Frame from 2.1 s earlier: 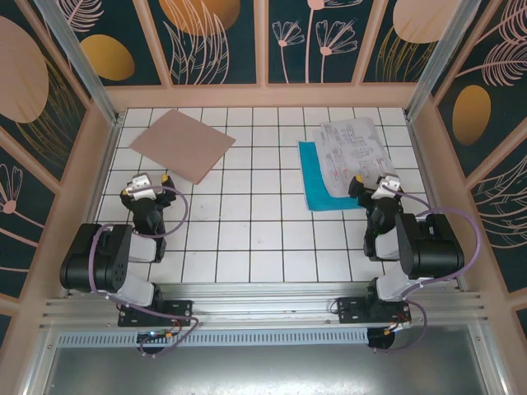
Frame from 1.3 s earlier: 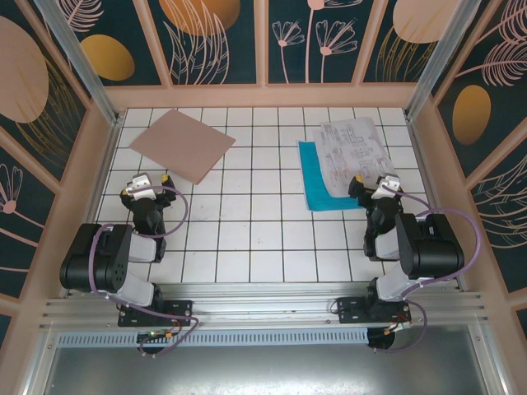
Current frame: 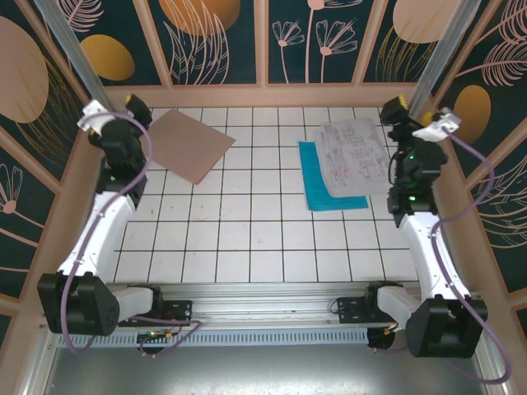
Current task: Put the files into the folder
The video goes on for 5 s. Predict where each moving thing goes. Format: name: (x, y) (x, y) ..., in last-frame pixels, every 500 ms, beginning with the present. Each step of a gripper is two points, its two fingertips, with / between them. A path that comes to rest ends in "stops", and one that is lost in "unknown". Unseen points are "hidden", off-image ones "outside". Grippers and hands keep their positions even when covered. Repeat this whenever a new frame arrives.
brown folder: (183, 146) (183, 146) (190, 151) (200, 157) (209, 164) (222, 174) (235, 184) (240, 188) (241, 188) (245, 187) (250, 186)
robot's left gripper: (101, 124)/(127, 101) (154, 141)/(168, 128) (189, 147)/(197, 141) (200, 158)/(209, 153) (225, 177)/(235, 176) (246, 205)/(259, 206) (191, 189)/(213, 176) (196, 200)/(212, 185) (203, 196)/(217, 182) (210, 183)/(224, 170) (215, 173)/(228, 160)
robot's right gripper: (399, 97)/(425, 114) (338, 130)/(354, 142) (317, 137)/(332, 147) (316, 140)/(331, 150) (315, 146)/(330, 157) (308, 161)/(321, 171) (273, 179)/(285, 186) (264, 172)/(276, 179) (267, 177)/(278, 184) (275, 192)/(285, 201) (277, 193)/(288, 203)

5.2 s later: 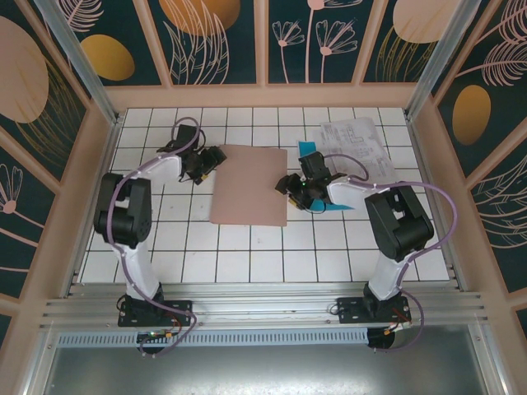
robot's left gripper: (207, 174)/(222, 160) (221, 209)/(236, 192) (225, 221)/(239, 202) (229, 225)/(239, 206) (233, 223)/(240, 207) (237, 222)/(242, 208) (233, 222)/(238, 207) (230, 224)/(235, 209) (234, 219)/(237, 207) stops

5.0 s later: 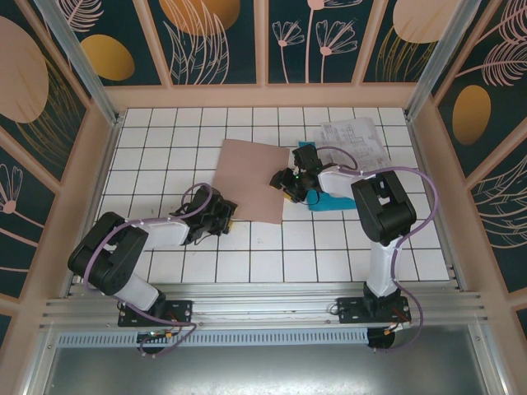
robot's left gripper: (232, 220)/(236, 209) (232, 218)/(235, 209) (234, 214)/(236, 208) (236, 208)/(236, 208) (236, 208)/(236, 208) (237, 209)/(237, 209) (232, 208)/(239, 189) (260, 170)/(278, 170) (262, 188)/(278, 199) (266, 189)/(268, 190) (263, 191)/(264, 191)
robot's right gripper: (273, 187)/(284, 195) (273, 187)/(284, 195) (272, 186)/(283, 195) (273, 185)/(283, 194) (276, 186)/(282, 193) (278, 187)/(278, 188) (277, 185)/(277, 186) (273, 177)/(274, 177) (273, 173)/(273, 174) (273, 174)/(273, 174) (270, 166)/(277, 176)

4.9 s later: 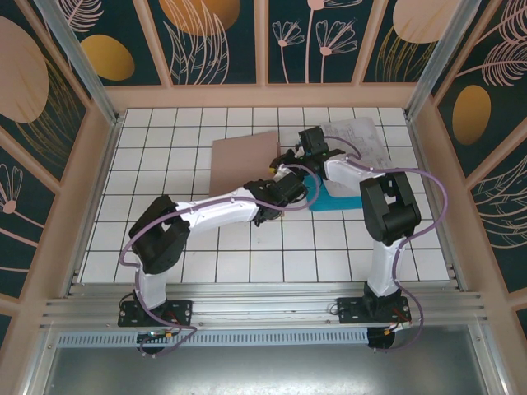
brown folder: (245, 176) (243, 175) (243, 177) (242, 178) (236, 180) (227, 181) (218, 183) (216, 184) (219, 184) (231, 185) (238, 186)
robot's left gripper: (265, 190)/(266, 190) (260, 187)/(260, 187) (254, 184)/(254, 184) (234, 173)/(234, 173) (194, 177)/(194, 177) (149, 207)/(170, 193) (170, 167)/(189, 155) (232, 181)/(247, 180) (257, 188)/(267, 188) (268, 190)/(278, 191) (277, 190)/(287, 190)
robot's right gripper: (270, 170)/(274, 176) (287, 168)/(291, 173) (265, 186)/(267, 188) (267, 187)/(269, 189) (266, 188)/(268, 189) (266, 188)/(268, 189) (266, 188)/(268, 189) (271, 177)/(275, 180) (317, 174)/(321, 178) (320, 195)/(324, 198) (321, 198)/(324, 201)

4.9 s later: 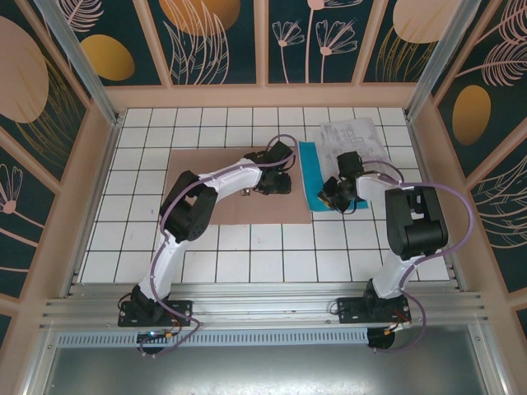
brown folder: (237, 186) (242, 187) (242, 187) (246, 187) (249, 187) stops
blue sheet: (332, 174) (332, 174) (332, 174) (332, 174) (322, 179) (310, 181) (303, 183) (297, 185) stops
white printed sheet: (353, 156) (353, 156) (353, 156) (353, 156) (339, 161) (324, 166) (316, 169) (309, 172) stops
white printed sheet: (354, 161) (354, 161) (354, 161) (354, 161) (341, 166) (325, 171) (317, 174) (311, 178) stops
robot's left gripper: (275, 190)/(285, 190) (282, 188)/(296, 187) (263, 195)/(275, 193) (266, 196)/(278, 195) (269, 194)/(280, 193) (265, 190)/(279, 189) (237, 189)/(250, 185) (240, 188)/(253, 184) (267, 175)/(278, 171) (289, 186)/(300, 182) (287, 192)/(296, 188)
robot's right gripper: (321, 198)/(324, 202) (343, 177)/(346, 181) (364, 178)/(368, 183) (364, 182)/(369, 188) (353, 188)/(358, 194) (338, 192)/(343, 198) (329, 194)/(335, 200) (323, 198)/(329, 203) (326, 183)/(334, 192) (347, 174)/(353, 181) (345, 181)/(351, 187)

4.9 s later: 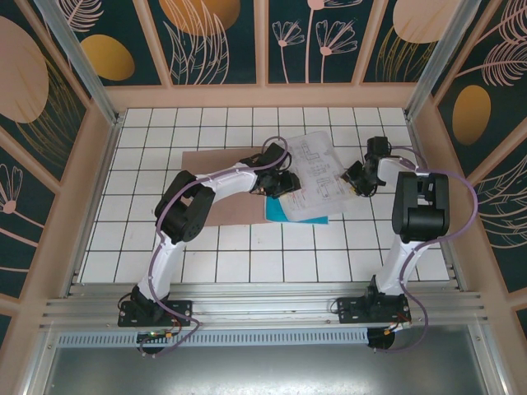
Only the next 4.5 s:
white printed sheet: (310, 174) (310, 174) (310, 174) (299, 166) (285, 156) (266, 167) (249, 176) (246, 180) stops
robot's left gripper: (286, 192)/(296, 188) (289, 190)/(296, 187) (291, 191)/(296, 188) (296, 187)/(296, 187) (287, 168)/(287, 168) (247, 178)/(247, 178) (227, 190)/(227, 190) (223, 194)/(223, 194) stops
robot's right gripper: (345, 181)/(351, 188) (343, 182)/(349, 189) (342, 183)/(348, 190) (342, 178)/(351, 190) (347, 163)/(356, 175) (318, 166)/(329, 176) (283, 171)/(295, 179) (269, 175)/(280, 182) (264, 180)/(274, 186) (258, 180)/(265, 185)

